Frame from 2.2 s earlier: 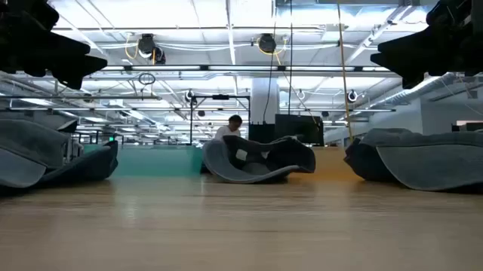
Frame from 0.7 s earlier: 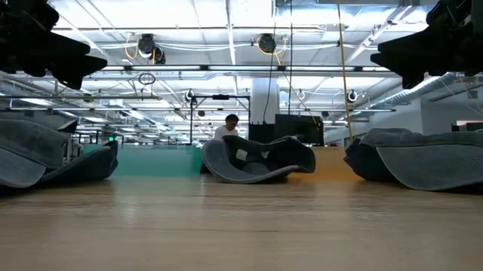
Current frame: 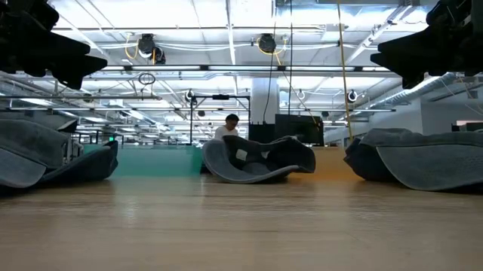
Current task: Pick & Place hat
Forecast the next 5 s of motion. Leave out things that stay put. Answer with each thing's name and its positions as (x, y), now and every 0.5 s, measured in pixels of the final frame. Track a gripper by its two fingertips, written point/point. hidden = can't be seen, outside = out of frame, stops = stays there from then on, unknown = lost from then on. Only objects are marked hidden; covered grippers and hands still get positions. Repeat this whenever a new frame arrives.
robot's right gripper: (378, 56)/(372, 64) (379, 55)/(372, 65) (379, 48)/(369, 64) (371, 27)/(365, 43) outside/(355, 13) outside/(354, 14) (376, 42)/(361, 49) (401, 88)/(373, 89) (393, 118)/(369, 120) (396, 119)/(373, 124) (399, 133)/(375, 138)

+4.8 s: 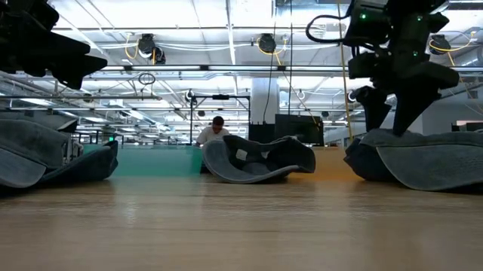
gray baseball cap: (432, 159) (435, 159) (438, 159) (430, 155) (414, 126) (347, 109) (303, 75) (280, 58) (280, 49) (268, 31) (260, 23)
robot's right gripper: (395, 133)/(371, 135) (400, 130)/(380, 136) (391, 132)/(390, 132) (373, 125)/(373, 125) (363, 86)/(363, 86) (345, 45)/(345, 45) (321, 20)/(321, 20) (308, 12)/(308, 12) outside outside outside

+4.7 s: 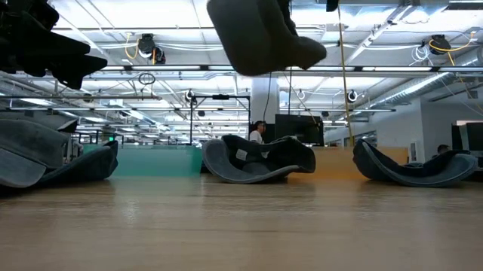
gray baseball cap: (263, 24) (259, 22) (255, 19) (254, 18) (255, 15) (254, 15) (249, 13) (242, 7) stops
robot's left gripper: (107, 62)/(89, 48) (107, 57)/(89, 42) (108, 49)/(90, 30) (108, 49)/(90, 31) (108, 49)/(90, 31) (108, 48)/(90, 32) (112, 37)/(102, 21) outside outside outside outside

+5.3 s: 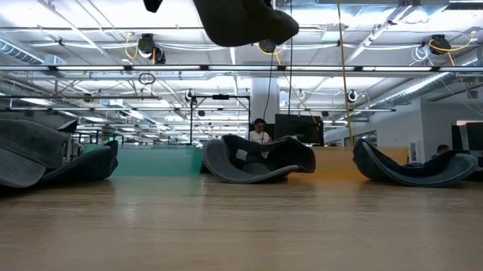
gray baseball cap: (243, 5) (240, 4) (236, 4) (230, 4) (221, 4) (222, 1) (239, 0) hidden hidden hidden hidden

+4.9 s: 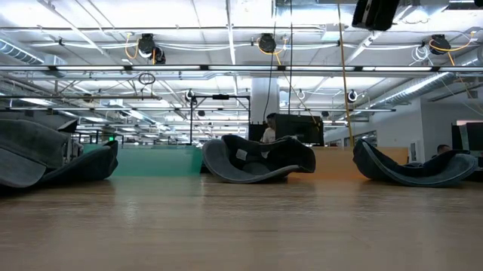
gray baseball cap: hidden hidden hidden hidden (263, 0) hidden (266, 0) (270, 1) (273, 2) (276, 2) (278, 2)
robot's left gripper: outside outside outside outside outside outside outside outside outside/(237, 15) (253, 6)/(254, 29) (257, 9)/(263, 26)

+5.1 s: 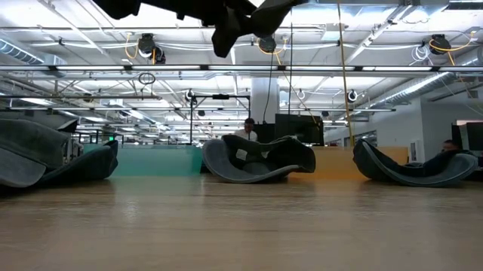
gray baseball cap: (278, 2) (281, 2) (275, 1) (269, 0) (275, 4) (288, 11) (293, 18) (291, 13) (333, 10) (363, 10) (370, 11)
robot's left gripper: (257, 9)/(262, 24) (251, 4)/(252, 5) outside outside outside outside outside outside outside/(218, 8) (203, 4)/(218, 19) (213, 14)/(230, 23)

